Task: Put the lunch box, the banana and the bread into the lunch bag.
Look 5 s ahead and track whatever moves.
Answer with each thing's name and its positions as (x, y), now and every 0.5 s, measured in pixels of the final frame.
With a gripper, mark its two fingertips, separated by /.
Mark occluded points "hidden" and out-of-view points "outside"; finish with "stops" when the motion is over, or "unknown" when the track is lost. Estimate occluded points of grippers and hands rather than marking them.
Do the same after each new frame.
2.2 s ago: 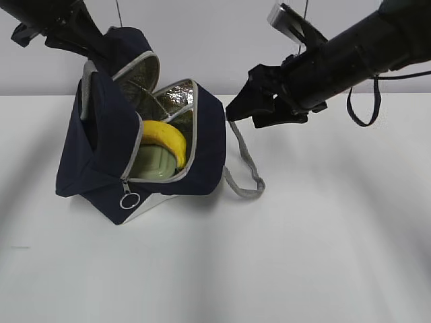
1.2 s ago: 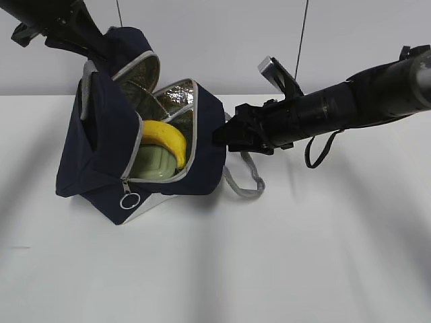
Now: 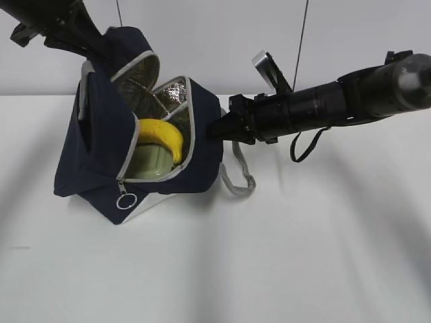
navy lunch bag: (139, 130) (164, 121) (188, 113) (213, 105) (210, 115) (220, 118) stops
yellow banana: (159, 137) (178, 123) (197, 110) (217, 97) (215, 111) (222, 107) stops
green lunch box: (148, 161) (171, 147) (194, 133) (217, 119) (214, 130) (221, 134) stops
robot's left gripper: (126, 62)/(126, 62) (148, 41)/(148, 41) (188, 34)/(188, 34) (197, 58)/(197, 58) (189, 74)/(195, 68) (155, 75)/(175, 55) (118, 30)/(142, 16) (81, 66)/(108, 57) (80, 95)/(106, 87) (83, 88)/(109, 79) (83, 91)/(108, 83)
robot's right gripper: (205, 136)/(205, 136) (206, 83)/(206, 83) (232, 53)/(232, 53) (245, 57)/(246, 57) (238, 62)/(247, 66) (245, 56)/(265, 61) (279, 23)/(304, 27) (306, 89)/(331, 87) (313, 130)/(339, 126) (292, 132)/(313, 126) (264, 177)/(281, 159)

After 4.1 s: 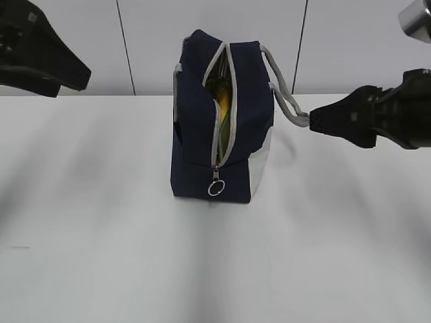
robot's right gripper: (308, 127)/(334, 124) (286, 156)/(304, 146) (265, 179)/(283, 160) (256, 188)/(279, 171) (237, 233)/(275, 206) (238, 233)/(268, 209) (218, 222)/(244, 198) (222, 211)/(247, 189) (223, 217)/(248, 196) (209, 208)/(233, 187) (203, 208)/(224, 188)

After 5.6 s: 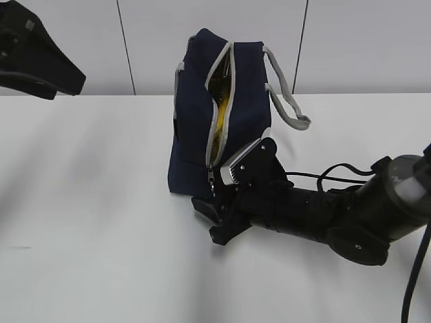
navy lunch bag: (219, 115) (219, 115) (219, 115) (219, 115) (219, 115) (220, 115) (215, 117) (210, 119) (206, 122) (203, 121) (202, 124)
robot's left gripper: (79, 92)/(102, 87) (79, 93)/(102, 87) (79, 93)/(102, 87) (79, 93)/(102, 87) (79, 93)/(101, 87) (79, 93)/(101, 87) (80, 92)/(102, 87) (80, 90)/(102, 86) (85, 80)/(106, 76) (121, 109)/(139, 108) (164, 111)/(177, 110)
robot's right gripper: (195, 209)/(212, 190) (205, 199)/(214, 190) (209, 199)/(217, 192) (210, 199)/(210, 198) (215, 193)/(215, 193) (215, 182)/(215, 182) (211, 162)/(211, 162) (196, 145)/(196, 144) (198, 115)/(198, 114) (189, 77)/(189, 77) (189, 82)/(189, 82)

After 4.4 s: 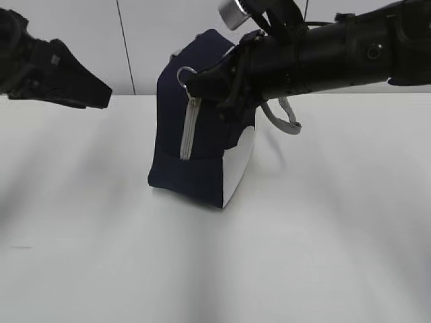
navy lunch bag: (203, 120) (202, 123) (203, 125) (204, 126) (206, 128) (209, 130) (208, 131) (206, 134) (205, 137) (204, 142) (203, 146)
robot's left gripper: (109, 99)/(127, 97) (155, 106)/(170, 105) (174, 110)/(186, 109) (189, 112)/(191, 112) (190, 119)/(192, 119) (193, 128)/(194, 128) (192, 130)/(193, 130) (190, 136)/(191, 136) (184, 156)/(186, 156) (180, 170)/(181, 170) (180, 178)/(181, 179)
robot's right gripper: (190, 87)/(190, 87) (188, 80)/(188, 80) (189, 83)/(189, 82) (189, 78)/(189, 78) (210, 38)/(211, 38) (204, 30)/(204, 29) (195, 16)/(196, 16) (196, 16)/(196, 16) (196, 25)/(196, 25) (213, 31)/(214, 31) (211, 51)/(212, 51)

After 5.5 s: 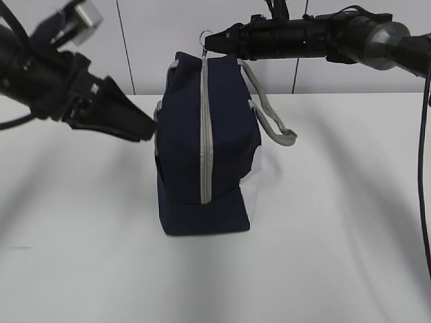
robot's left gripper: (162, 135)/(172, 133) (135, 9)/outside (178, 52)/(193, 40) (188, 69)/(203, 57) (196, 71)/(209, 61) (200, 68)/(208, 61) (211, 68)/(211, 67) (214, 66)/(215, 66) stops
robot's right gripper: (209, 43)/(209, 43) (208, 47)/(209, 47) (209, 49)/(209, 49) (209, 50)/(210, 50) (209, 51)/(210, 51) (210, 52)/(210, 52) (210, 47)/(211, 47) (212, 46)/(212, 46) (211, 51)/(211, 51) (216, 56)/(216, 56) (217, 59)/(217, 59)

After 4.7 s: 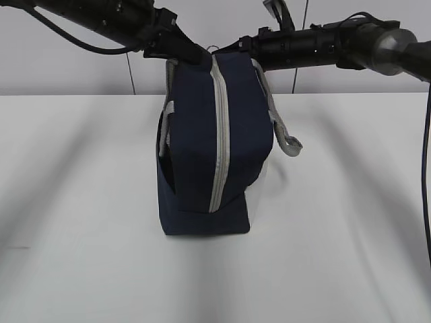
robot's left gripper: (215, 63)/(216, 63) (215, 61)/(217, 60) (197, 67)/(214, 61) (153, 55)/(179, 45) (100, 17)/(130, 10) (2, 107)/(33, 108) outside stops
robot's right gripper: (216, 59)/(216, 59) (222, 57)/(227, 60) (222, 13)/(234, 19) outside outside (268, 4)/(277, 30) (302, 23)/(307, 49) (344, 99)/(345, 111) (359, 166)/(367, 169) (386, 167)/(411, 178) (396, 175)/(420, 190)

